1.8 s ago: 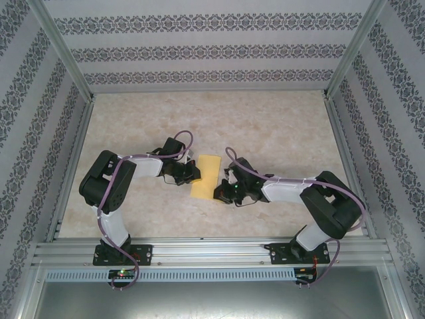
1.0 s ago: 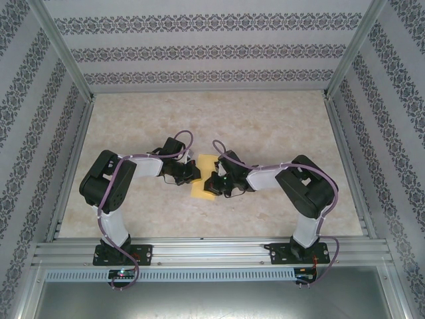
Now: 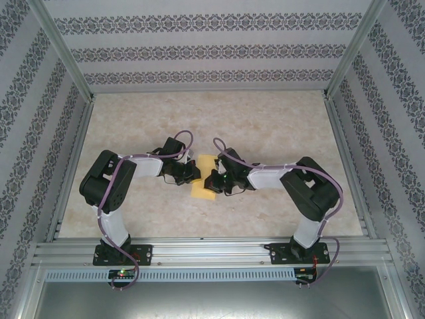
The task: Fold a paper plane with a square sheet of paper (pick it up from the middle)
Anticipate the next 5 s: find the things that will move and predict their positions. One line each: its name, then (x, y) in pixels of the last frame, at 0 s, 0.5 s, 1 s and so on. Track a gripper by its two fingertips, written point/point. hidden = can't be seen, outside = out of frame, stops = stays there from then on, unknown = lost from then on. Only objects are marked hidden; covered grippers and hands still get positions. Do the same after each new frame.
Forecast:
robot's left gripper: (201, 179)/(201, 179) (200, 179)/(201, 179) (204, 178)/(205, 178) (205, 182)/(206, 182) (203, 180)/(203, 179) (201, 176)/(201, 176) (201, 176)/(201, 176) (201, 176)/(201, 176) (201, 177)/(201, 177) (201, 174)/(201, 174) (197, 169)/(197, 169)

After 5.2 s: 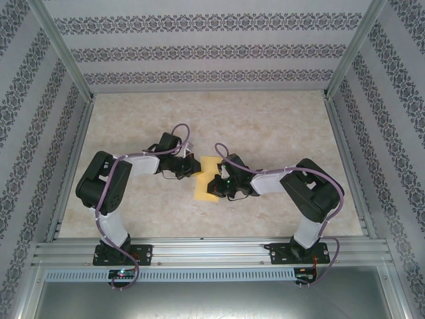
robot's left gripper: (202, 171)/(203, 171) (203, 180)/(203, 180) (200, 176)/(201, 176) (206, 180)/(207, 180) (207, 182)/(207, 182) (207, 182)/(207, 182) (206, 180)/(207, 179) (204, 180)/(205, 179) (204, 180)/(205, 180) (203, 178)/(203, 178) (197, 170)/(199, 170)
robot's right gripper: (208, 192)/(208, 192) (208, 192)/(208, 192) (208, 192)/(208, 192) (208, 192)/(208, 192) (213, 195)/(213, 196) (223, 198)/(223, 198) (221, 184)/(227, 187) (218, 184)/(223, 188) (214, 181)/(219, 185) (213, 180)/(217, 183) (214, 180)/(215, 181)

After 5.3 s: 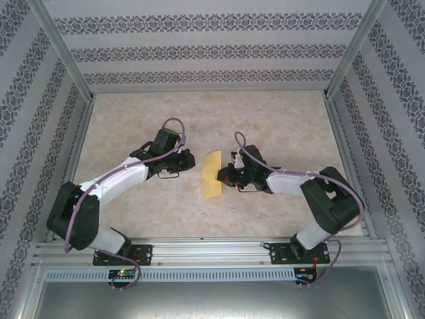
yellow folded paper: (212, 175) (240, 152) (239, 144) (227, 168) (221, 183) (220, 183) (214, 181) stops
robot's left gripper: (193, 163)/(194, 163) (178, 154)/(184, 152) (158, 155)/(173, 149) (130, 165)/(146, 154) (132, 169)/(148, 158) (154, 169)/(171, 162) (168, 172)/(184, 166) (197, 160)/(210, 156) (210, 163)/(218, 161) (207, 168)/(215, 166) (205, 172)/(212, 171)
robot's right gripper: (216, 178)/(217, 178) (242, 159)/(243, 159) (246, 153)/(247, 153) (225, 177)/(227, 175) (214, 179)/(221, 179) (210, 189)/(211, 190) (202, 184)/(204, 186) (230, 179)/(237, 184) (238, 184)/(246, 190) (224, 180)/(232, 186) (219, 183)/(227, 188)

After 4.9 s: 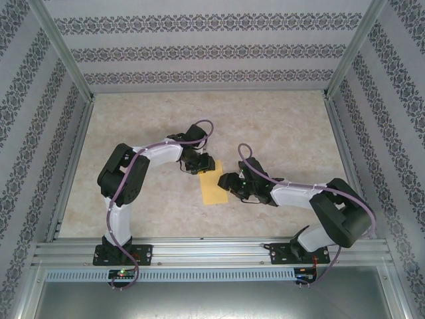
robot's left gripper: (205, 172)/(212, 171) (205, 172)/(213, 171) (205, 172)/(213, 171) (205, 172)/(212, 171) (203, 175)/(212, 174) (202, 174)/(211, 173) (197, 169)/(208, 167) (183, 172)/(195, 170) (176, 168)/(189, 166) (171, 168)/(185, 166) (168, 169)/(182, 167)
robot's right gripper: (219, 183)/(228, 188) (218, 184)/(227, 189) (215, 182)/(223, 188) (213, 174)/(220, 179) (214, 178)/(219, 182) (211, 181)/(217, 185) (210, 180)/(216, 185) (207, 183)/(214, 187) (206, 185)/(212, 189) stops

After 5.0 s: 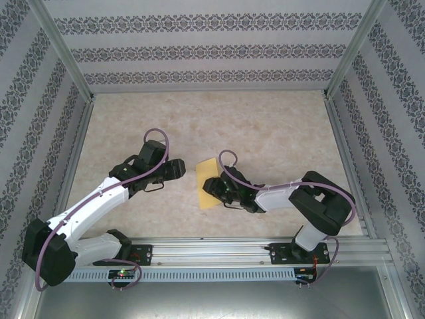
robot's left gripper: (168, 169)/(182, 167) (166, 170)/(180, 167) (164, 176)/(179, 174) (170, 180)/(184, 179) (193, 191)/(207, 196) (187, 185)/(203, 192) (192, 190)/(207, 199) (210, 198)/(224, 212) (210, 197)/(222, 211) (213, 198)/(216, 202) (209, 198)/(219, 210)
robot's right gripper: (205, 186)/(212, 190) (201, 184)/(208, 189) (205, 184)/(212, 188) (208, 179)/(215, 184) (212, 178)/(218, 182) (209, 181)/(212, 183) (209, 179)/(213, 183) (211, 180)/(215, 183) stops

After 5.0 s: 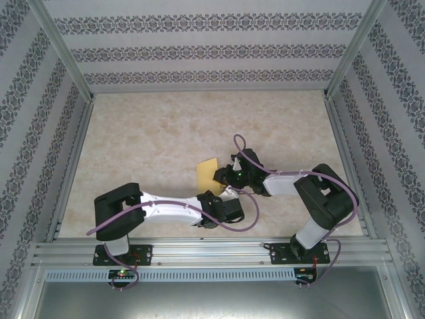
robot's left gripper: (209, 198)/(219, 210) (213, 199)/(215, 201) (212, 201)/(212, 201) (206, 201)/(207, 201) (207, 199)/(207, 199) (204, 196)/(204, 197) (201, 196)/(202, 196) stops
robot's right gripper: (213, 178)/(216, 181) (213, 178)/(216, 181) (219, 174)/(224, 179) (218, 168)/(219, 169) (214, 176)/(215, 177) (216, 178)/(217, 178) (215, 179)/(217, 179) (216, 179)/(217, 179) (216, 179)/(217, 179) (215, 178)/(217, 178) (213, 174)/(215, 174)

